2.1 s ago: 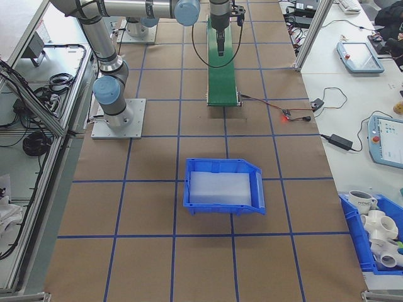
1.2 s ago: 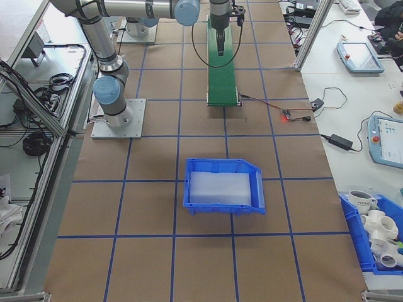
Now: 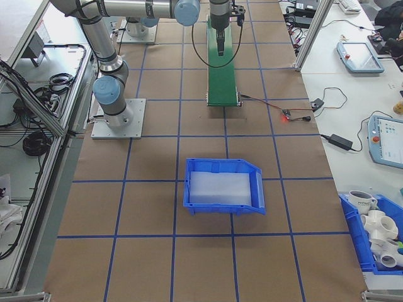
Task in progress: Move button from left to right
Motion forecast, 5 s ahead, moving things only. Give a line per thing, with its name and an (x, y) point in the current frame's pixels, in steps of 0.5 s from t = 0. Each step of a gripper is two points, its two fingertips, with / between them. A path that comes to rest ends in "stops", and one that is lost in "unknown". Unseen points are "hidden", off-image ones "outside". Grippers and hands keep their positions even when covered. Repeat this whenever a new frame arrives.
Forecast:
robot's left gripper: outside outside/(217, 2) outside/(215, 1) outside/(216, 1) outside/(216, 0) outside/(215, 0) outside outside outside outside outside

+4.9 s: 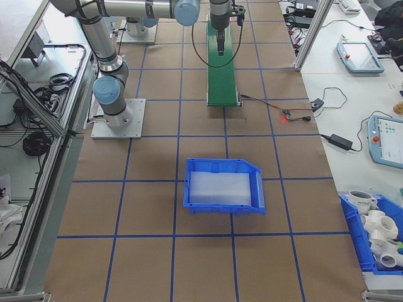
robot's left gripper: outside outside outside outside (223, 14)/(223, 14) (220, 20)/(220, 20) (220, 21)/(220, 21) (217, 21)/(223, 22) (214, 20)/(225, 21) (213, 19)/(226, 20) (216, 15)/(228, 18)
robot's right gripper: (221, 42)/(221, 56) (221, 42)/(222, 56) (221, 42)/(222, 56) (221, 42)/(222, 56) (221, 42)/(222, 56) (221, 43)/(222, 56) (221, 43)/(222, 56) (221, 43)/(221, 56) (221, 43)/(221, 56) (221, 43)/(221, 57) (223, 52)/(223, 65)

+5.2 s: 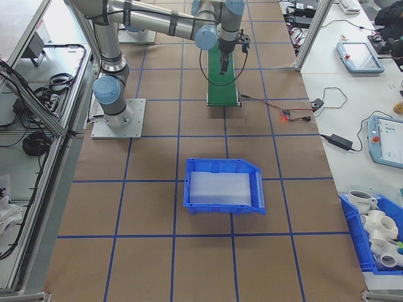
green push button: hidden hidden hidden hidden hidden hidden (220, 73) hidden hidden hidden (226, 105)
robot's left gripper: (218, 11)/(229, 15) outside outside outside outside stops
robot's right gripper: (222, 62)/(222, 74) (223, 75)/(223, 88) (224, 72)/(223, 85) (225, 70)/(222, 84) (225, 70)/(222, 85) (225, 68)/(223, 82) (226, 63)/(223, 77) (223, 73)/(221, 83) (221, 87)/(221, 87) (226, 89)/(226, 89) (224, 100)/(224, 100)

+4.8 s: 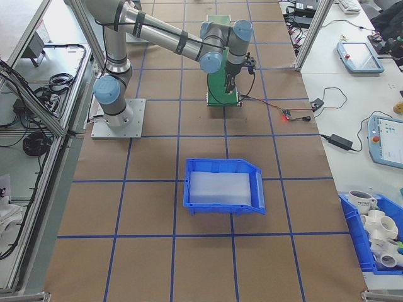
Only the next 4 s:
green push button: (229, 91) (222, 123) (217, 151) (220, 167) (222, 183) (223, 190) stops
robot's right gripper: (227, 93)/(227, 93) (219, 114)/(219, 114) (217, 155)/(217, 155) (218, 186)/(226, 189) (211, 187)/(231, 194) (205, 169)/(225, 179) (199, 117)/(212, 132) (208, 69)/(215, 84) (219, 40)/(224, 52)

